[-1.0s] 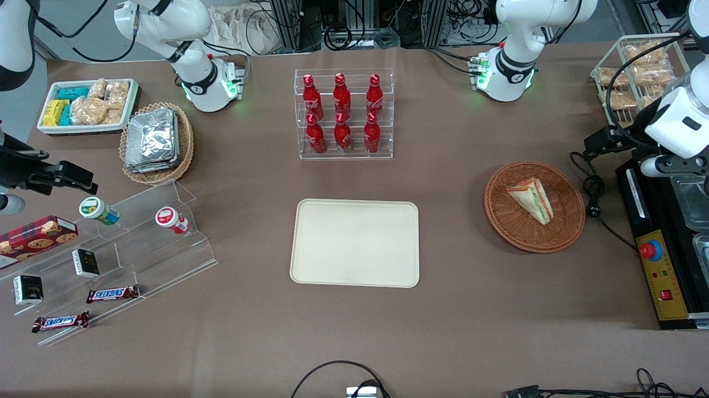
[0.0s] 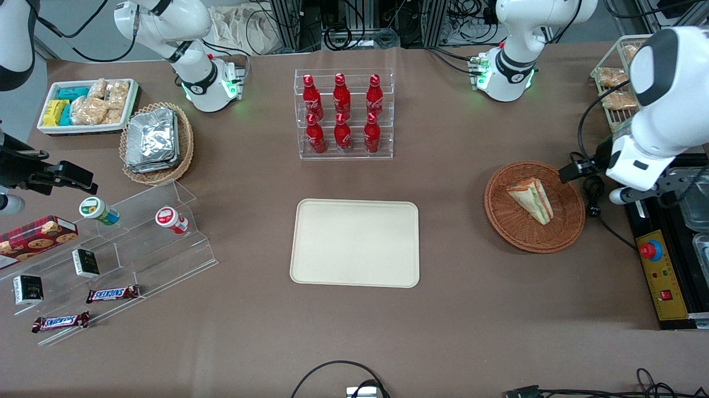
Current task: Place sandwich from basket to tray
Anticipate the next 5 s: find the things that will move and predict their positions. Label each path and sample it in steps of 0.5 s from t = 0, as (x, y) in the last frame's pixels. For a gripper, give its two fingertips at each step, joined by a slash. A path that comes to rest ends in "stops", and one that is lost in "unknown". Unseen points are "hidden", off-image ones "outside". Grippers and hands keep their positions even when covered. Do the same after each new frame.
triangular sandwich: (532, 200) (532, 200) (532, 200) (532, 200) (533, 201) (535, 202) (536, 202) (487, 214) (442, 231) (410, 245) (396, 248)
gripper: (564, 179)/(600, 168) (543, 187)/(573, 173) (529, 193)/(554, 179) (522, 196)/(546, 183) (519, 200)/(539, 189) (529, 196)/(535, 193) (540, 189)/(546, 189) (483, 195)/(489, 196) (437, 212)/(442, 213) (400, 229)/(406, 230) (390, 231)/(396, 232)

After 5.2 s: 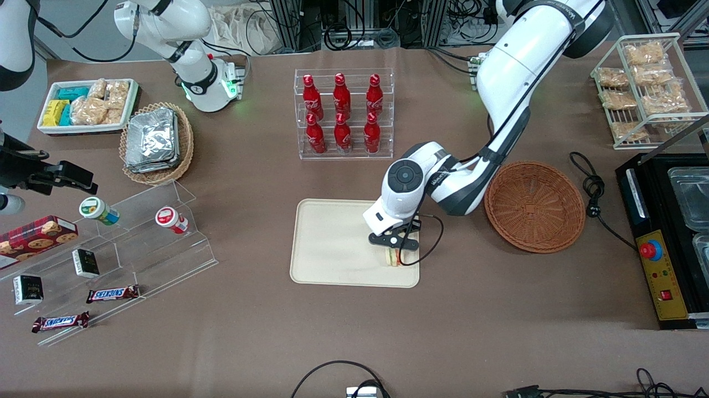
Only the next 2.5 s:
gripper: (391, 231)/(396, 232) (384, 230)/(406, 234) (404, 253)/(438, 252) (477, 251)/(516, 241) (547, 223)/(593, 217) (594, 157)/(646, 157)

